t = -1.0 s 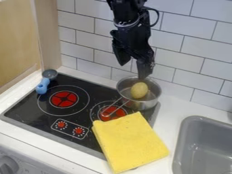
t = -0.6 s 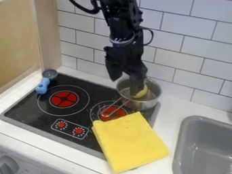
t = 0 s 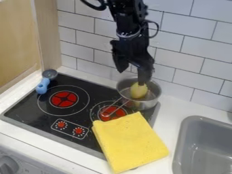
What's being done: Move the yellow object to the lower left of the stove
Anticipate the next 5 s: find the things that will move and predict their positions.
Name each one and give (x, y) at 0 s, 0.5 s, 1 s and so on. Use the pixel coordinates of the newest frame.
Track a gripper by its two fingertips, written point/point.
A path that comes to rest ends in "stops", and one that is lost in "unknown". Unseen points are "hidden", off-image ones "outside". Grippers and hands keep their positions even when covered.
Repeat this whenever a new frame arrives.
yellow potato: (139, 90) (139, 90) (139, 90) (139, 91) (140, 91) (139, 89) (134, 74) (73, 68) (20, 80) (16, 100) (17, 109)
black robot gripper: (121, 72)/(141, 85) (123, 78)/(142, 91) (126, 86)/(146, 99) (129, 89)/(146, 100) (129, 90)/(144, 100) (129, 89)/(143, 98) (125, 75)/(140, 85) (63, 69)/(80, 77) (9, 82)/(30, 89) (4, 103)/(24, 110) (5, 112)/(26, 118)

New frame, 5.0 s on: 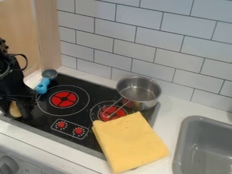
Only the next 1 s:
black robot gripper: (5, 112)/(26, 118) (1, 111)/(29, 117) (2, 112)/(31, 118)

